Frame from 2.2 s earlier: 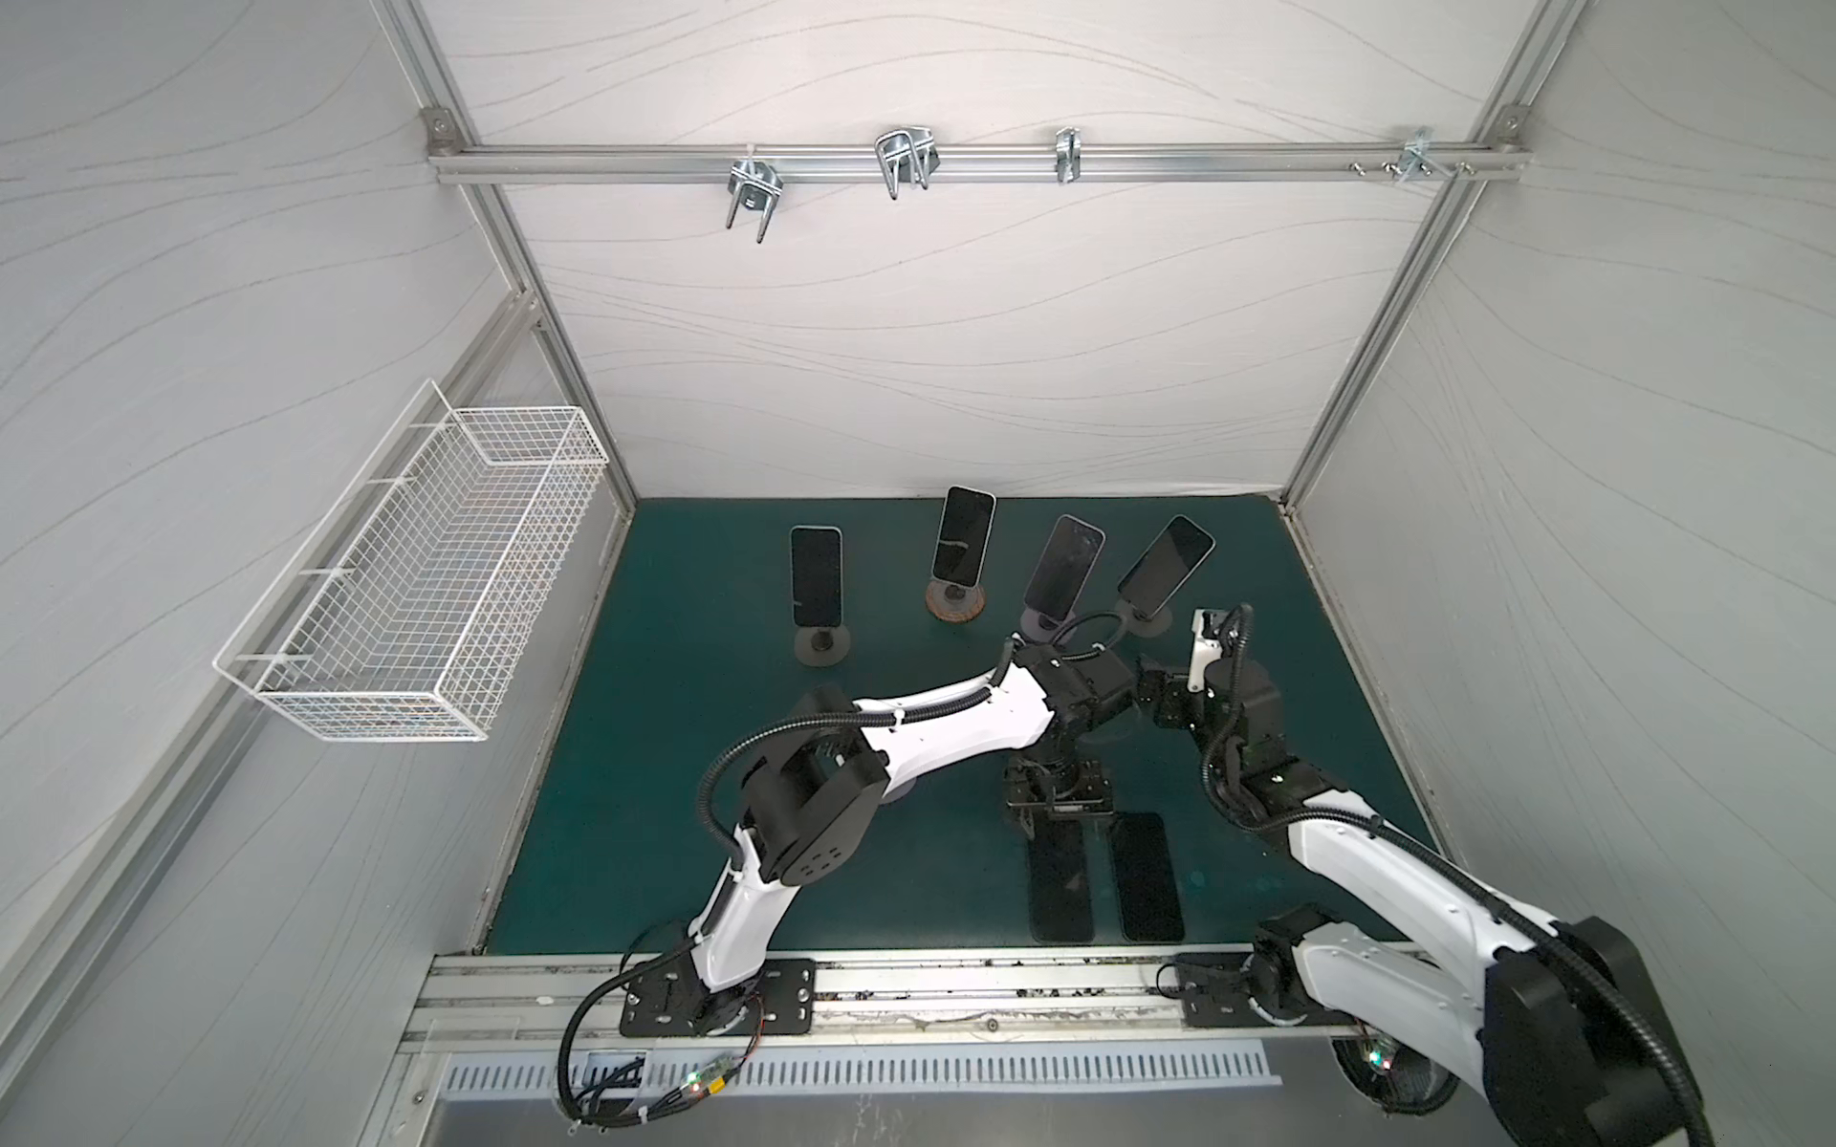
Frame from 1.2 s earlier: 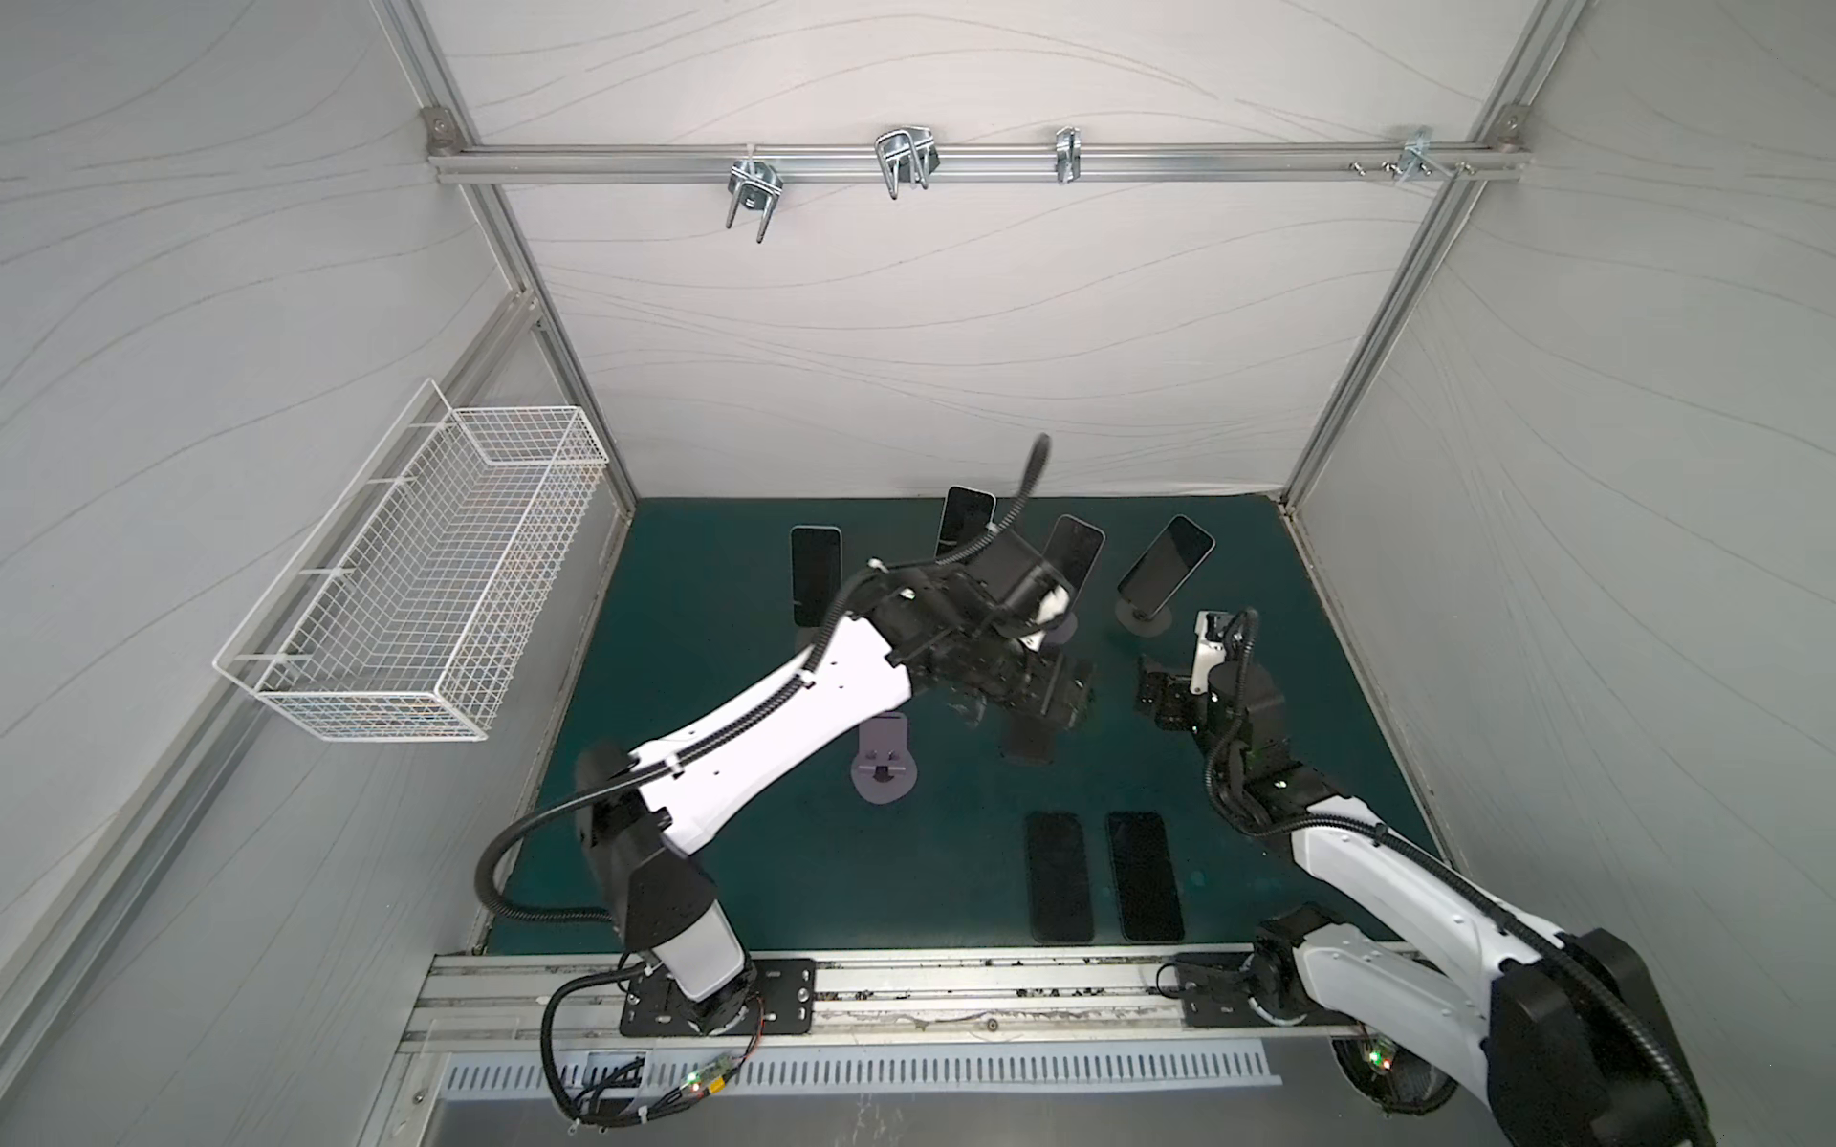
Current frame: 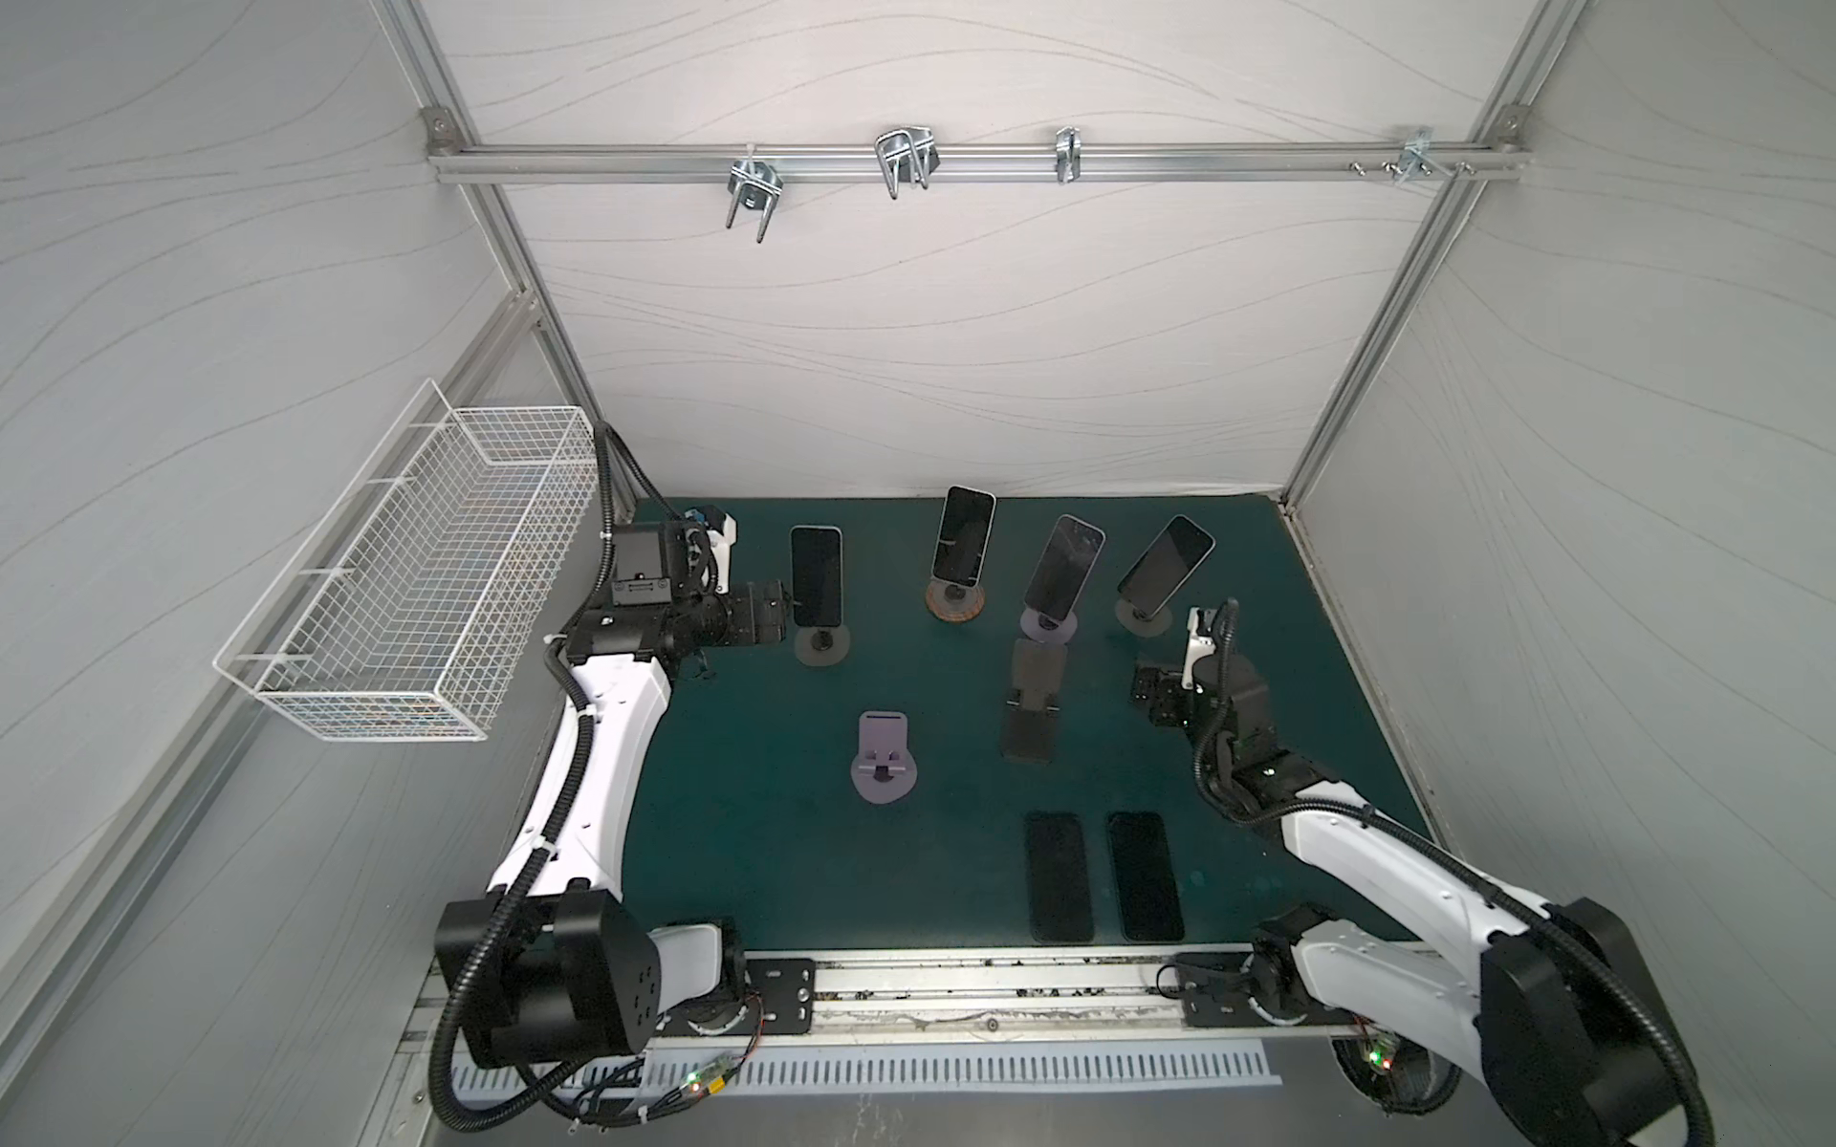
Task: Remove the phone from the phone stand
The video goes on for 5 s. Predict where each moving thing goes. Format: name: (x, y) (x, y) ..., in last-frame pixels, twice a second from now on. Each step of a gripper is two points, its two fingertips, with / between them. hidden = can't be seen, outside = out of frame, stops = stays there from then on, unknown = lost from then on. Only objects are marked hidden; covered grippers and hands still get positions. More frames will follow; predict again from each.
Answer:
left gripper: (780, 637)/(783, 588) (816, 596)/(819, 545) (830, 565)/(833, 519) (839, 556)/(842, 510) (844, 567)/(847, 521) (846, 575)/(849, 528) (846, 579)/(849, 531) (843, 580)/(849, 536) (792, 588)/(846, 579) stops

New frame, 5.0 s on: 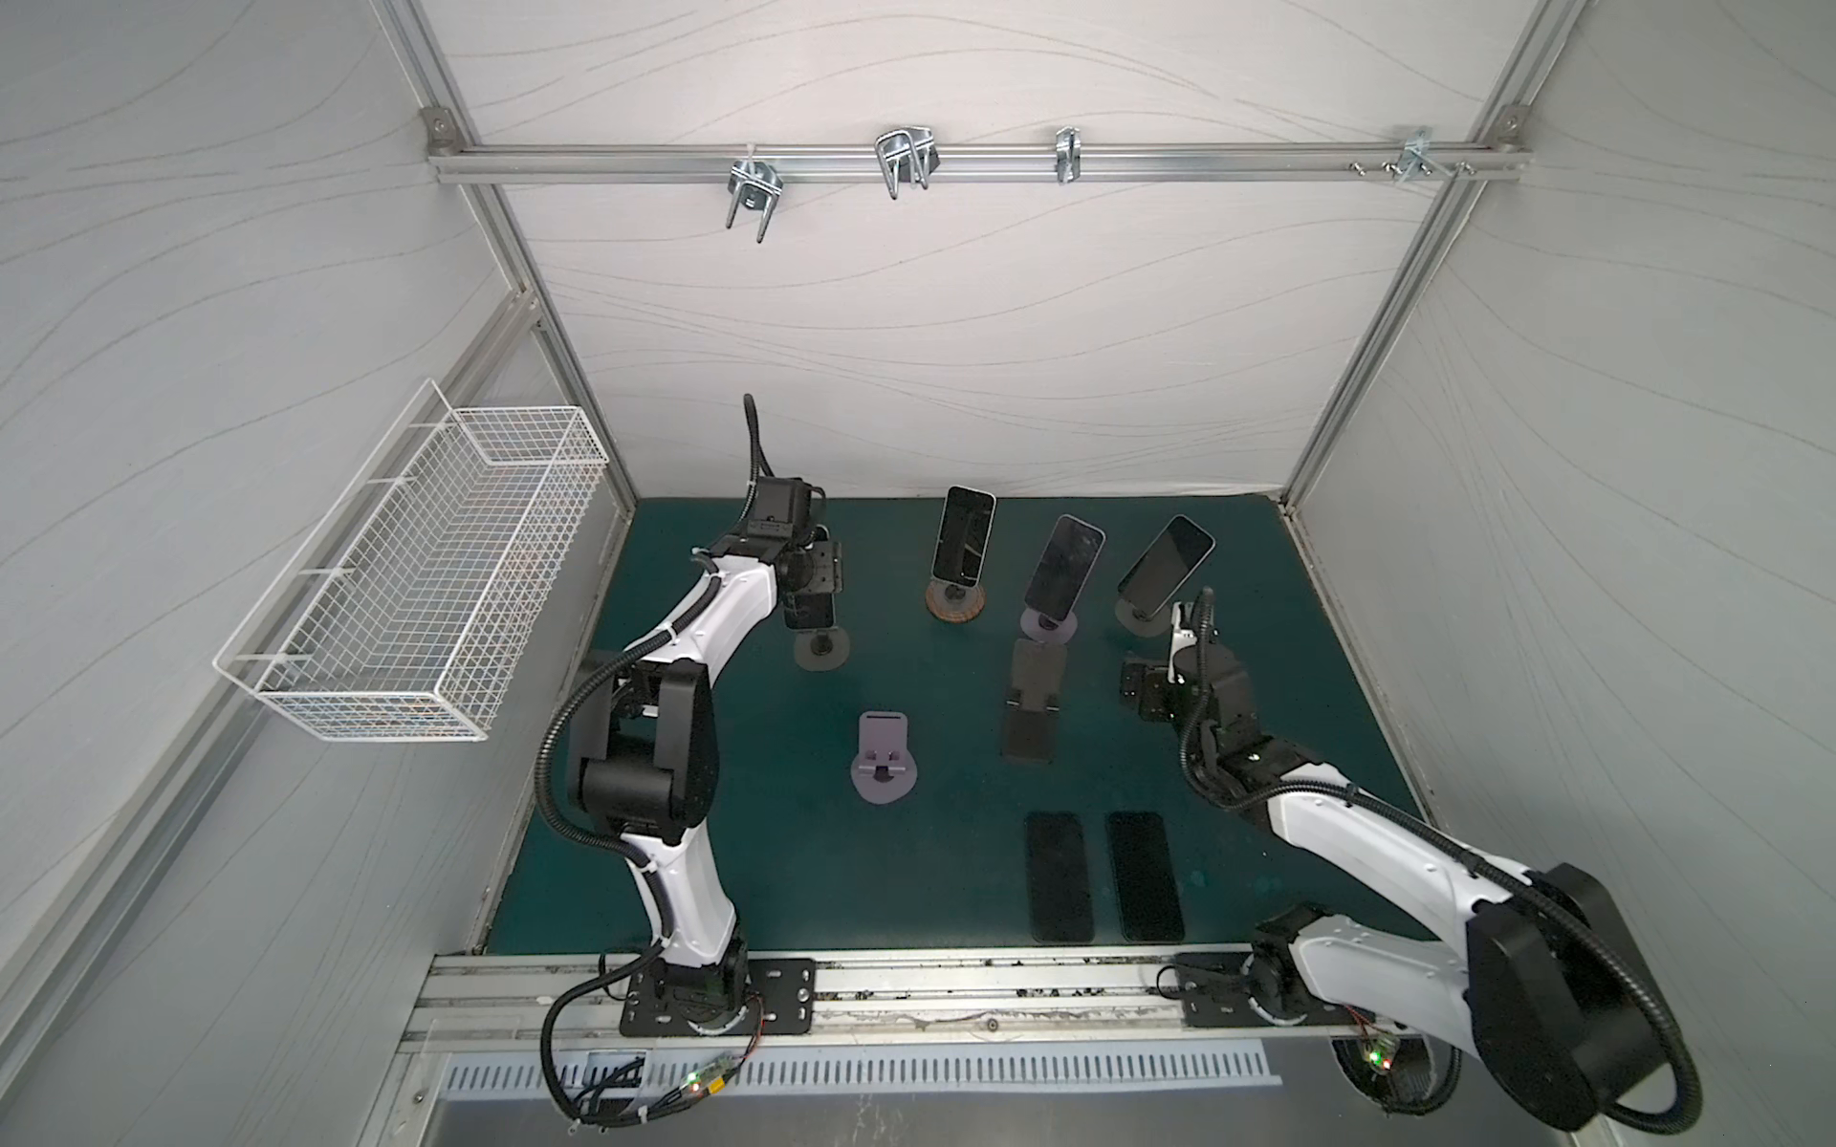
black phone with silver edge: (812, 576) (833, 580) (854, 584) (891, 615) (909, 670) (932, 750) (951, 815) (962, 851) stops
left gripper: (786, 582)/(838, 579) (807, 582)/(860, 583) (828, 582)/(882, 587) (865, 604)/(920, 616) (883, 651)/(941, 661) (905, 727)/(963, 733) (922, 790)/(983, 797) (933, 823)/(996, 831) stops

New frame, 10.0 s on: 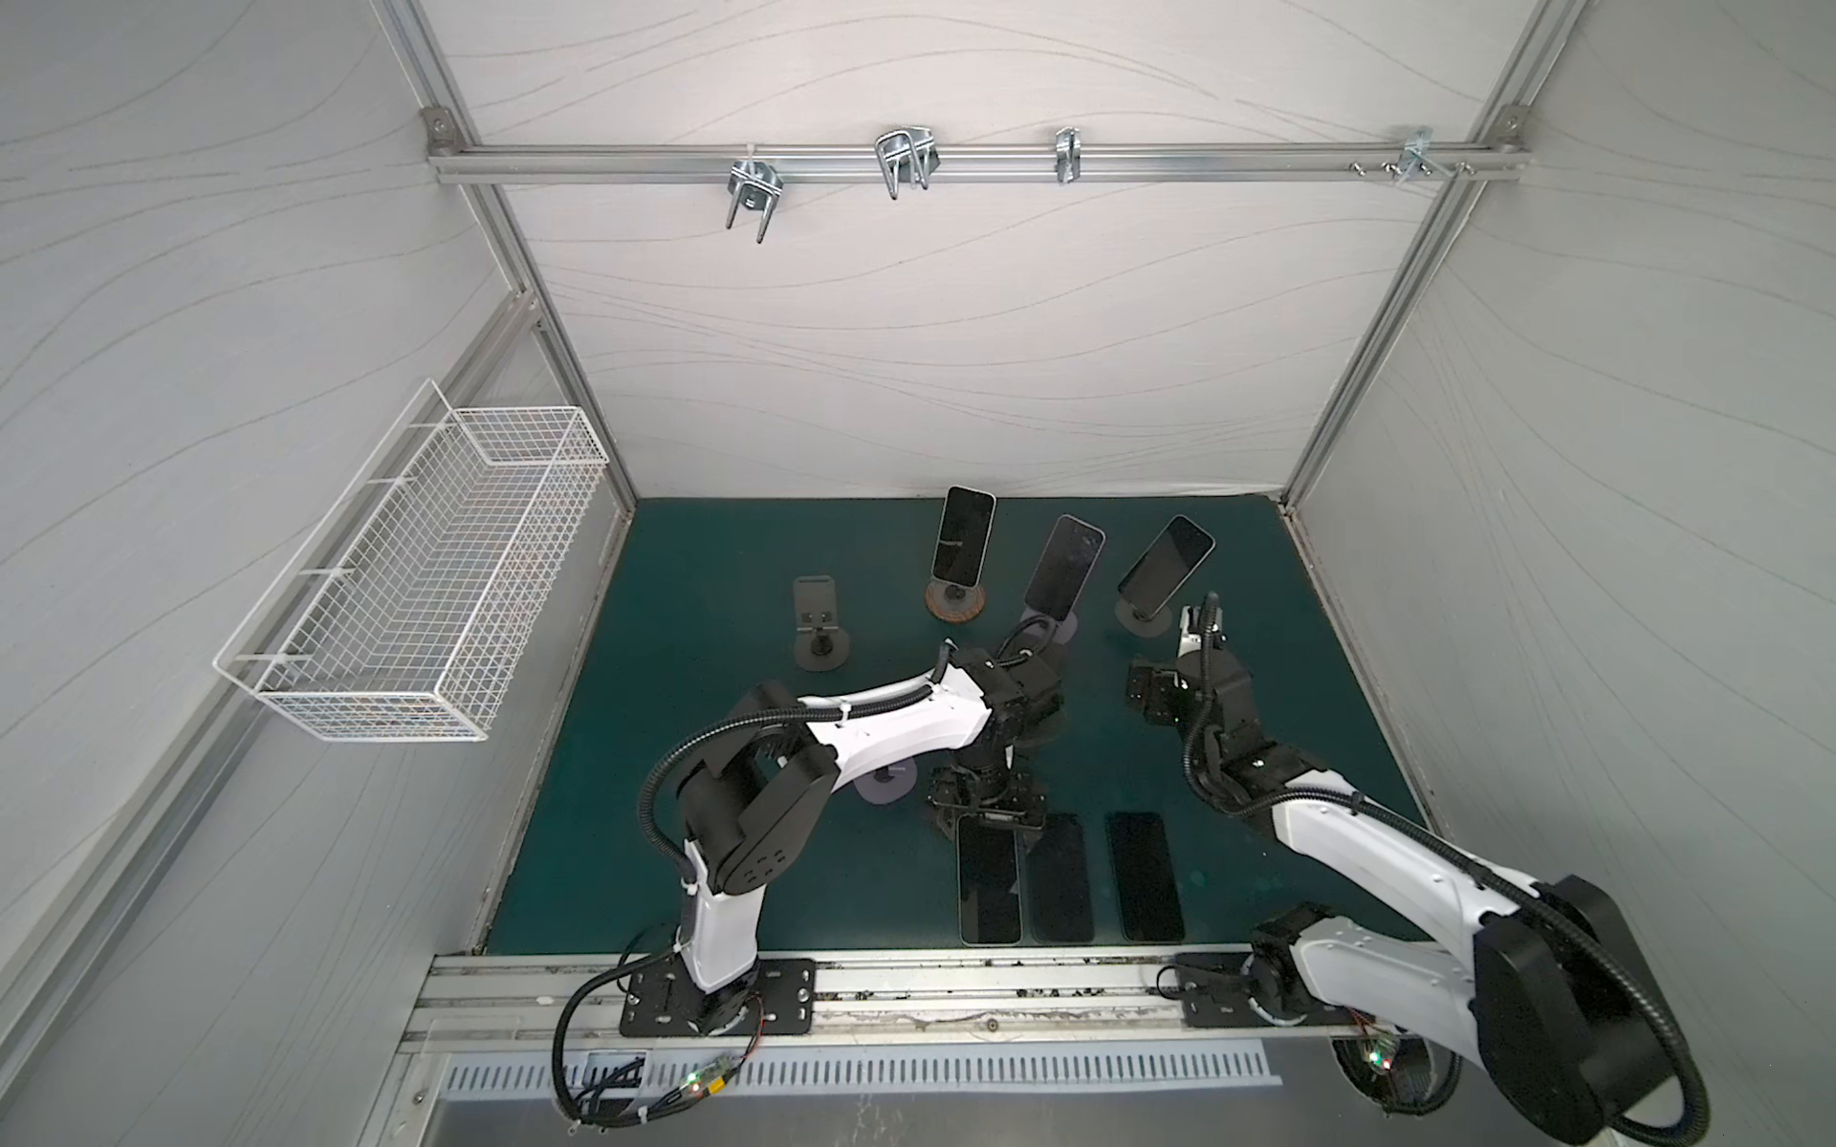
left gripper: (947, 834)/(1033, 837) (969, 751)/(1034, 772) (907, 661)/(921, 613) (791, 649)/(794, 598) (745, 667)/(742, 615) (733, 686)/(728, 639) stops
right gripper: (1130, 668)/(1127, 705) (1133, 665)/(1130, 703) (1134, 664)/(1131, 701) (1141, 642)/(1139, 680) (1171, 556)/(1182, 603) (1178, 559)/(1230, 610) (1147, 547)/(1207, 591) (1130, 539)/(1193, 579) (1124, 546)/(1187, 584) stops

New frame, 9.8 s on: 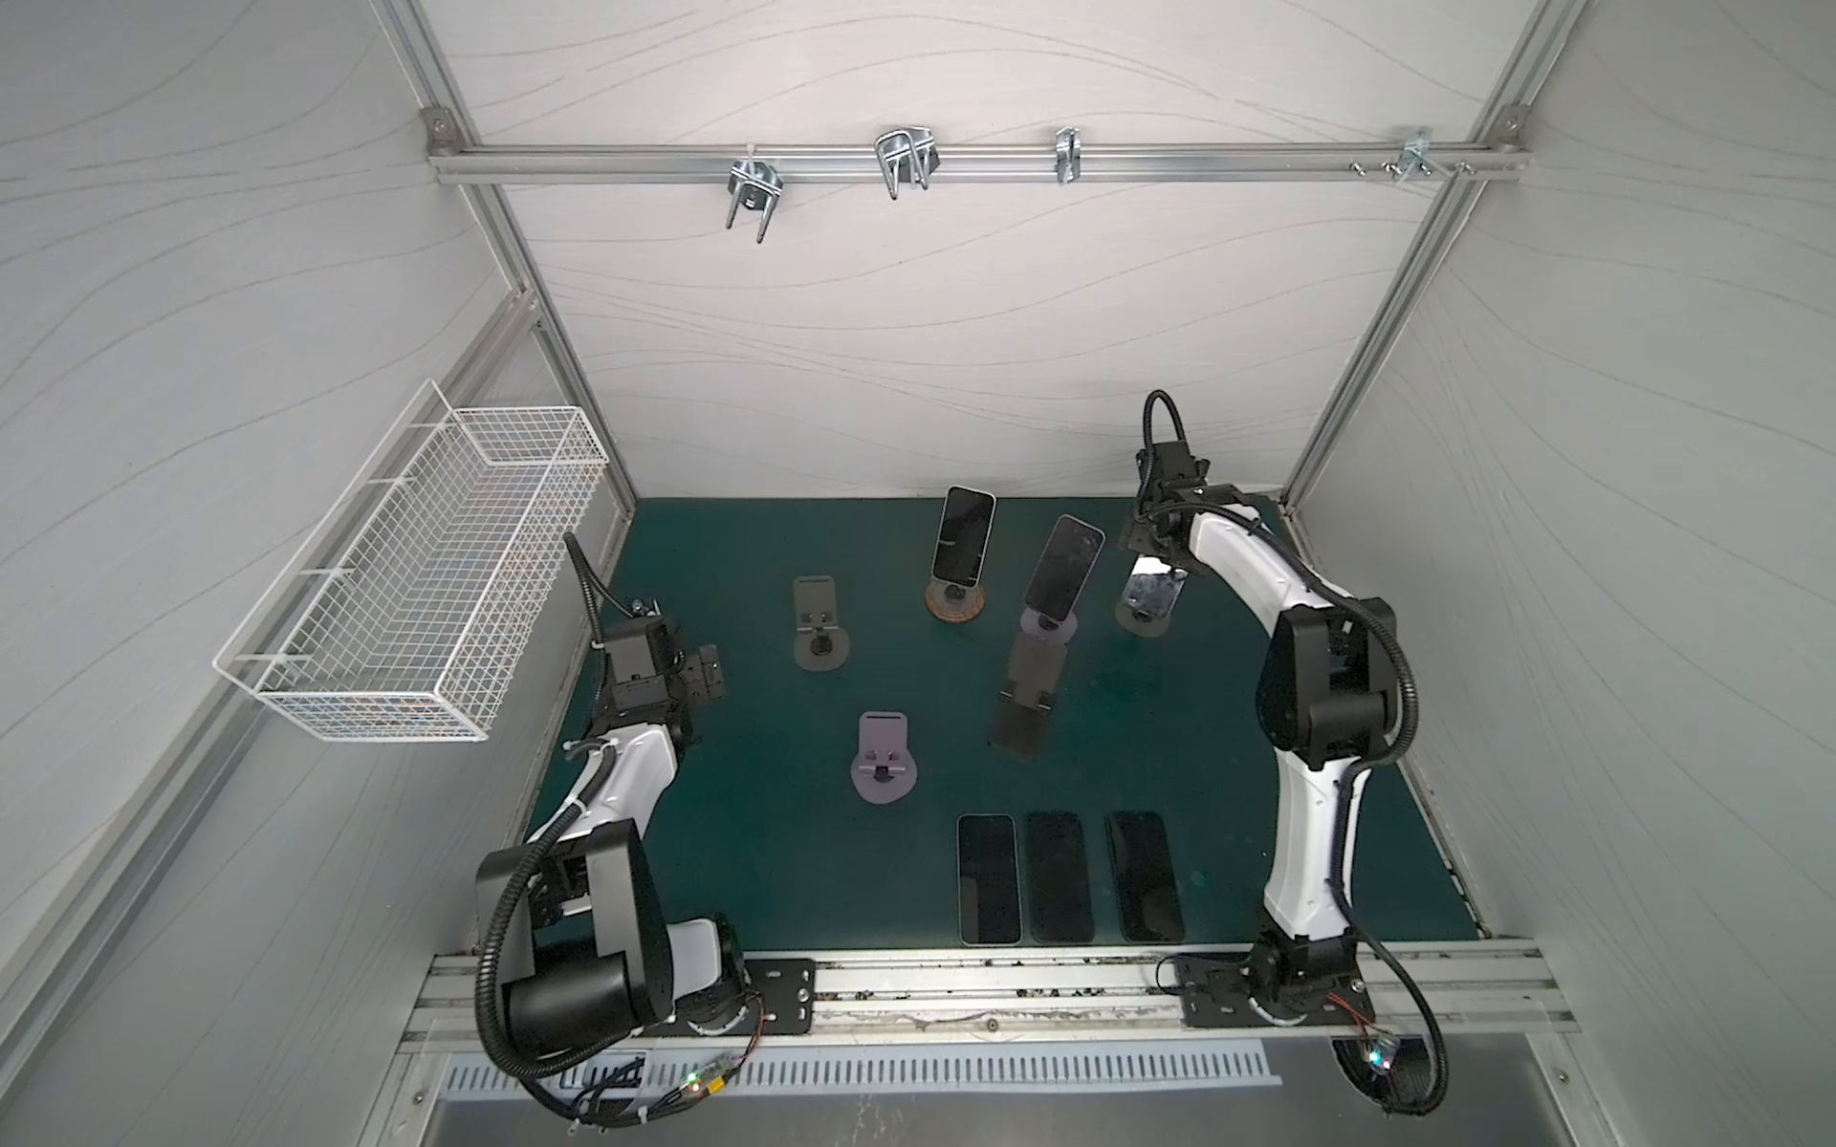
black phone with light edge: (1156, 571) (1156, 571) (1158, 572) (1164, 568) (1174, 577) (1161, 645) (1133, 712) (1130, 733) (1128, 743) stops
right gripper: (1127, 545)/(1190, 562) (1135, 545)/(1188, 562) (1138, 548)/(1189, 564) (1142, 544)/(1196, 558) (1152, 553)/(1206, 565) (1132, 620)/(1191, 625) (1104, 686)/(1164, 686) (1099, 708)/(1159, 708) (1097, 717)/(1159, 717) stops

